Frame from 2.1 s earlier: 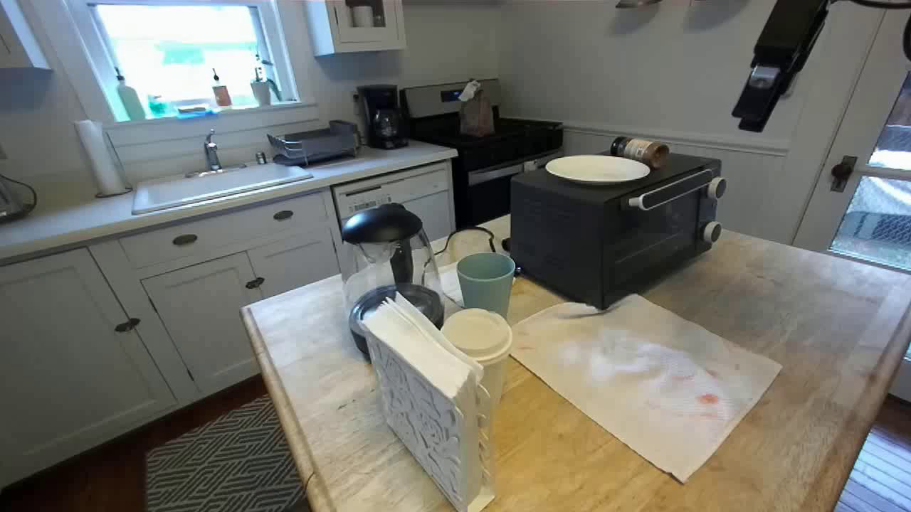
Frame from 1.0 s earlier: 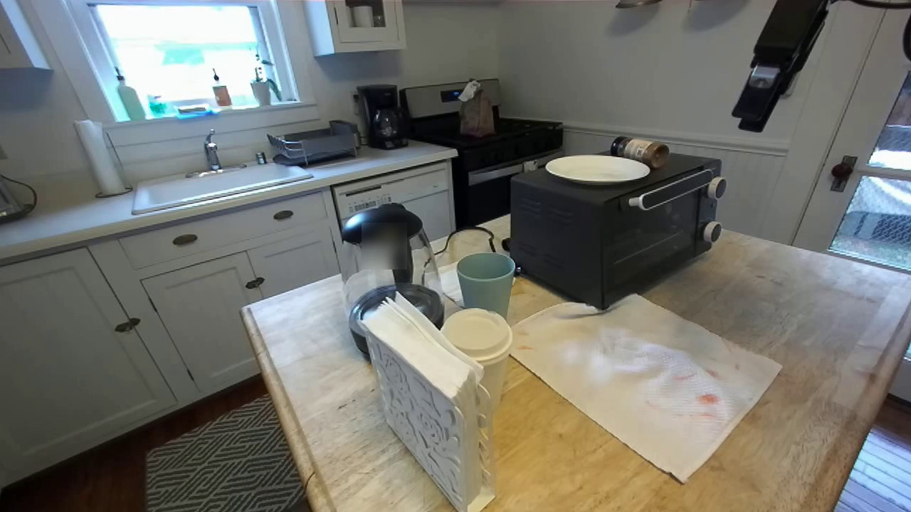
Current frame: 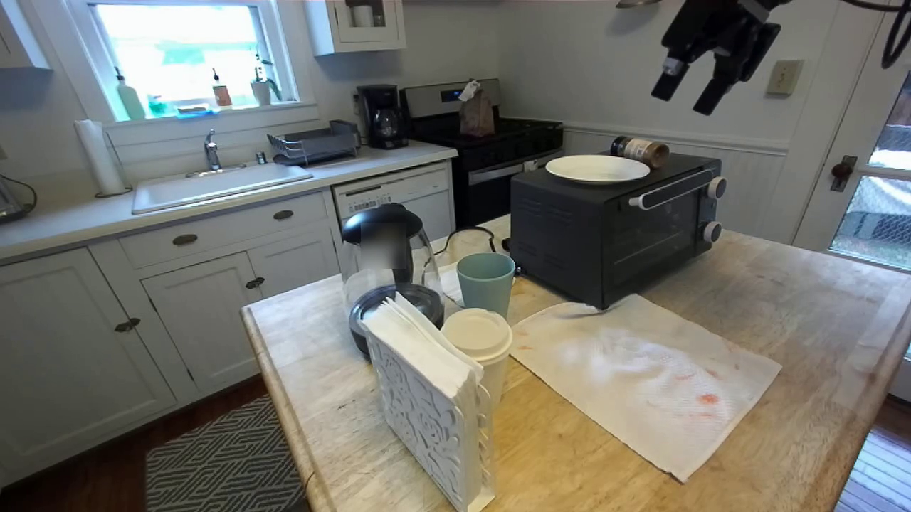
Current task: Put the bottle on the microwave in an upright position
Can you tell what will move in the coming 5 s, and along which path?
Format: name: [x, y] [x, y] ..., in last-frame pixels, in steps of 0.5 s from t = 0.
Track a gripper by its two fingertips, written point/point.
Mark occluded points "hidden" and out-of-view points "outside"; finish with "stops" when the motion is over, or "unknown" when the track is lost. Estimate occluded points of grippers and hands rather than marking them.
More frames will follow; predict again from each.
gripper: [700, 112]/[661, 99] [694, 87]/[650, 78] [695, 97]/[651, 93] [705, 112]/[661, 109] [704, 107]/[659, 107] [687, 112]/[644, 114] [668, 126]/[628, 129] [665, 136]/[625, 139] [660, 143]/[621, 146] [653, 152]/[624, 154] [644, 148]/[622, 148]

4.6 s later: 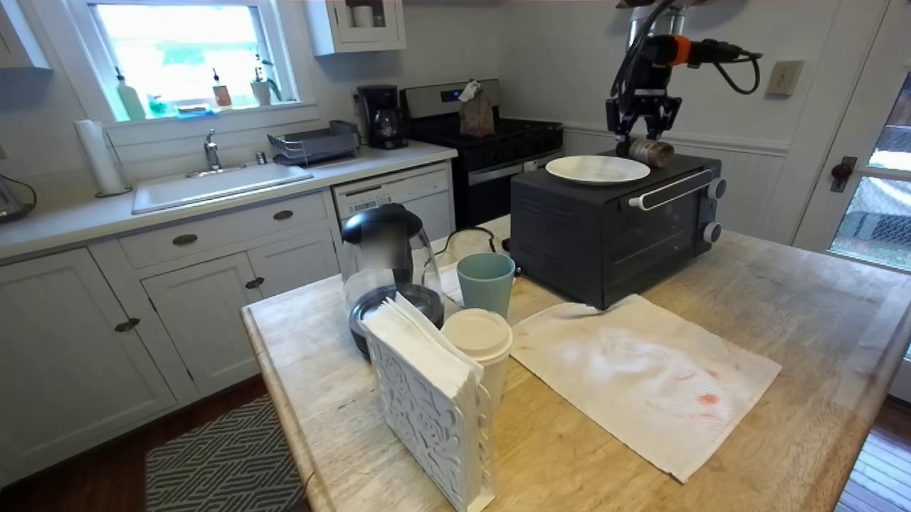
spice bottle with black cap: [645, 151] [641, 143] [632, 129] [624, 114] [633, 113] [647, 115] [660, 118] [660, 121] [657, 124] stops
gripper: [650, 153]/[625, 155] [646, 145]/[624, 145] [637, 119]/[616, 116] [629, 108]/[609, 101] [636, 116]/[617, 109] [660, 113]/[640, 106] [670, 112]/[648, 106] [666, 119]/[643, 114] stops

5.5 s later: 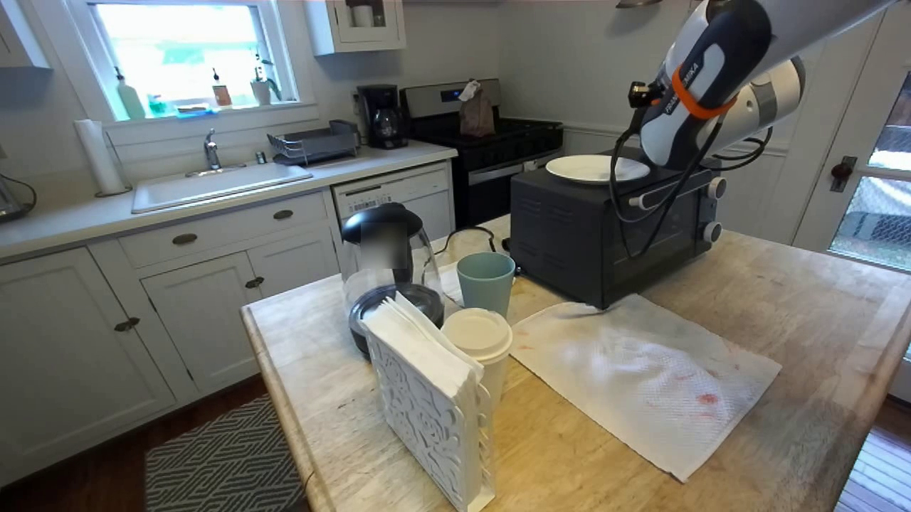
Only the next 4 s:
gripper: [664, 115]/[641, 111] [663, 119]/[640, 115] [665, 118]/[641, 114] [671, 119]/[639, 115] [683, 120]/[637, 115] [684, 109]/[638, 104] [688, 94]/[640, 91] [687, 88]/[639, 87] [698, 85]/[647, 88]

